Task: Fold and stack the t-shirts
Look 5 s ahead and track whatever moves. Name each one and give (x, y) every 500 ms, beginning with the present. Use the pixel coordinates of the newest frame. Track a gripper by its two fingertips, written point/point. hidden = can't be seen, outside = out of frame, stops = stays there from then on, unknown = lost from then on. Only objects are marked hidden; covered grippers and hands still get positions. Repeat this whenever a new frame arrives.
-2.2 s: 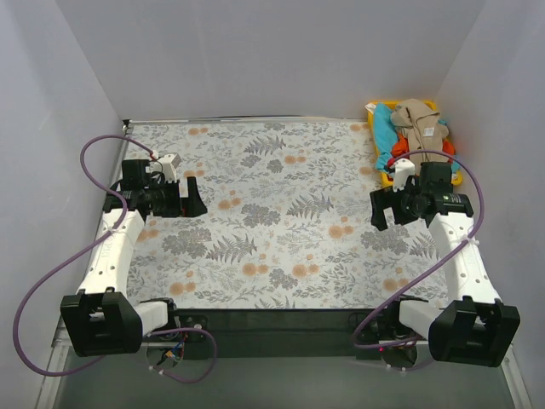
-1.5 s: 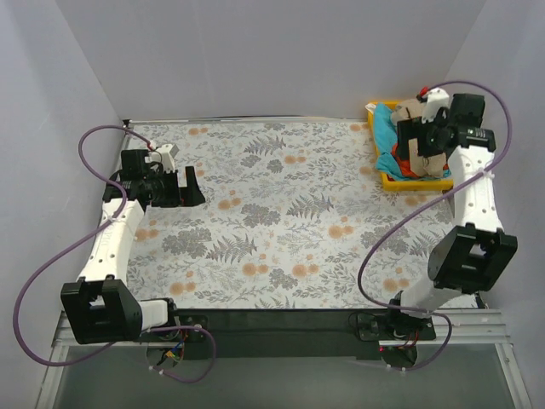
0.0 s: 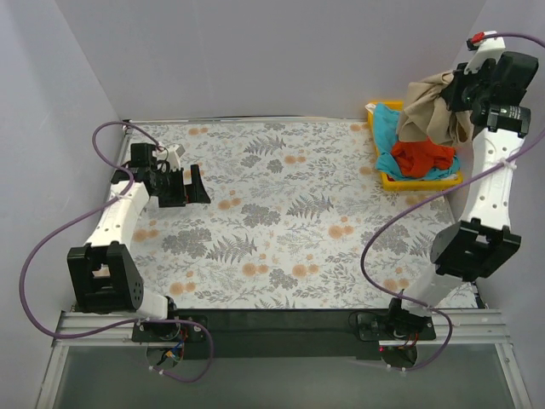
tan t-shirt: (434, 111) (369, 168) (303, 226) (307, 222) (307, 222) (297, 219) (287, 216) (279, 214) stops
robot's left gripper: (185, 204)/(210, 200) (191, 196)/(214, 192) (200, 186)/(219, 189) (289, 241)/(293, 265) (323, 262)/(324, 284) (310, 253)/(311, 255) (235, 182)/(237, 183) (211, 187)/(213, 187) (214, 190)/(222, 198) (252, 237)/(255, 255) (258, 244)/(260, 249)
robot's right gripper: (443, 92)/(446, 92) (348, 170)/(350, 168) (302, 210)/(317, 193) (344, 218)/(357, 213) (362, 219)/(375, 217) (365, 219)/(376, 217) (347, 221)/(360, 216) (323, 228)/(335, 218) (318, 231)/(328, 222) (316, 227)/(321, 223) (319, 218)/(320, 218)

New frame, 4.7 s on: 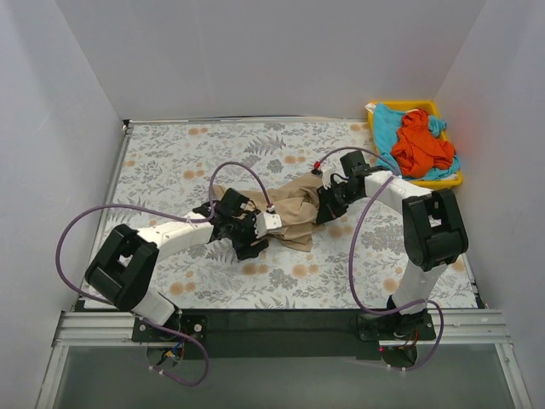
tan t-shirt: (278, 213) (278, 212) (278, 210) (264, 210) (263, 209) (259, 204) (255, 199) (248, 171) (245, 126) (243, 68) (251, 99)
robot's left gripper: (254, 238)/(258, 256) (251, 246)/(252, 249) (199, 199)/(201, 200) (183, 196)/(185, 196) (182, 192)/(184, 192) (182, 190)/(184, 190) (167, 168)/(169, 168) (143, 136)/(145, 136) (122, 66)/(124, 66) (83, 7)/(86, 8) (113, 105)/(116, 106)
robot's right gripper: (317, 222)/(318, 221) (326, 213)/(326, 212) (308, 187)/(310, 185) (322, 219)/(330, 211) (325, 240)/(331, 236) (320, 239)/(324, 236) (338, 219)/(339, 218) (360, 173)/(362, 172) (364, 77)/(366, 76) (388, 20)/(390, 19) (379, 93)/(381, 92)

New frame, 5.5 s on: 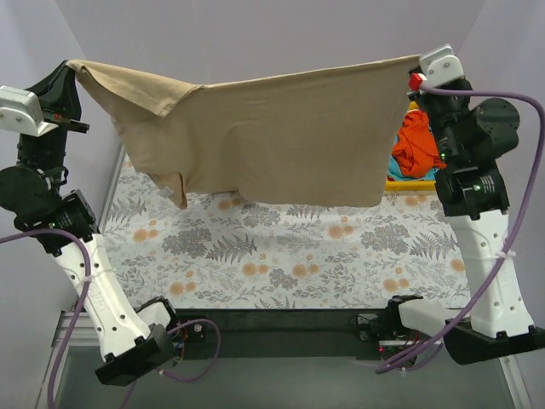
tan t-shirt: (261, 135) (251, 136) (246, 107) (245, 98) (248, 162) (255, 183) (255, 188) (255, 194) (255, 196) (255, 201) (254, 204)
robot's left gripper: (65, 59)/(69, 60) (76, 43)/(79, 43) outside (121, 84)/(123, 85) (162, 177)/(164, 179) (169, 242)/(170, 244) (162, 235)/(166, 242) (202, 263)/(203, 272) (209, 262)/(211, 274) (220, 276)/(220, 279) (228, 225)/(231, 232)
robot's right gripper: (430, 54)/(432, 53) (392, 53)/(394, 51) outside (366, 67)/(367, 66) (354, 165)/(355, 164) (361, 233)/(361, 232) (361, 233)/(362, 221) (345, 230)/(348, 225) stops

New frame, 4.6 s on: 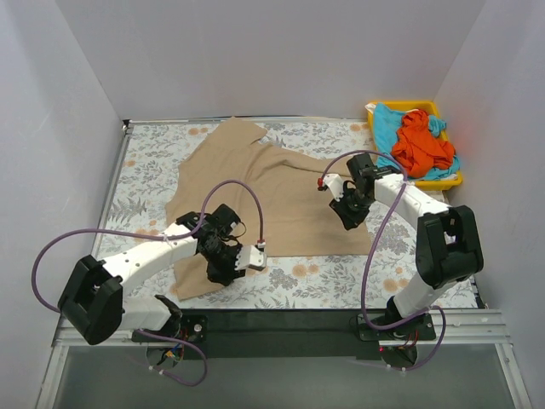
tan t-shirt: (254, 204) (254, 204) (254, 204) (245, 217) stops
robot's left gripper: (230, 277)/(228, 285) (204, 207)/(207, 210) (171, 221)/(174, 222) (158, 238)/(164, 240) (174, 145)/(183, 147) (184, 155)/(193, 156) (185, 149)/(194, 150) (185, 156)/(194, 157) (185, 157)/(192, 158) (187, 149)/(196, 150) (206, 134)/(211, 135)
robot's right gripper: (346, 229)/(349, 224) (346, 227)/(350, 222) (344, 228)/(348, 222) (339, 240)/(342, 234) (336, 145)/(341, 140) (343, 179)/(349, 175) (345, 185)/(351, 183) (345, 188)/(349, 186) (346, 182)/(347, 182) (343, 151)/(344, 150) (341, 158)/(342, 157)

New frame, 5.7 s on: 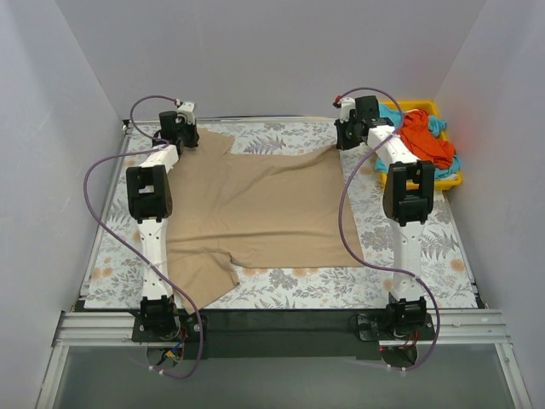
tan t-shirt: (248, 212) (246, 208) (245, 208) (245, 208) (243, 201) (241, 193) (241, 193) (243, 197) (247, 204) stops
robot's left gripper: (195, 138)/(198, 138) (179, 135)/(185, 136) (181, 134)/(189, 134) (182, 163)/(189, 163) (182, 147)/(189, 146) (186, 141)/(198, 140) (183, 170)/(194, 172) (183, 218)/(193, 223) (188, 211)/(197, 216) (184, 127)/(198, 125) (183, 124)/(197, 122)
robot's right gripper: (337, 147)/(339, 147) (329, 154)/(340, 150) (318, 158)/(323, 155) (318, 172)/(321, 170) (321, 161)/(325, 159) (324, 163)/(341, 154) (326, 201)/(336, 193) (334, 219)/(343, 210) (336, 196)/(347, 186) (337, 144)/(349, 138) (336, 144)/(350, 138)

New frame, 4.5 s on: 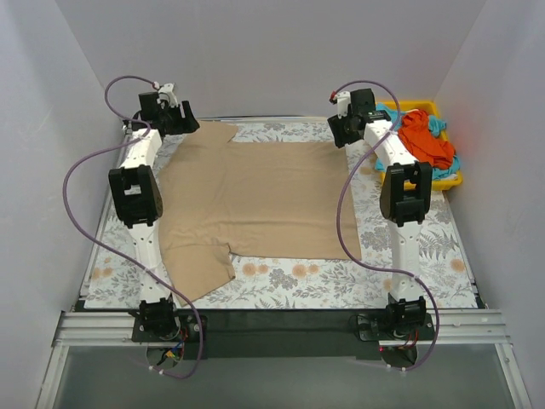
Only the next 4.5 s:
robot's left gripper: (184, 127)/(198, 125) (183, 124)/(197, 122) (191, 132)/(203, 132) (188, 134)/(201, 134) (179, 131)/(191, 130) (169, 129)/(182, 128) (183, 139)/(195, 138) (190, 137)/(192, 137) (188, 131)/(190, 131) (180, 128)/(182, 128)

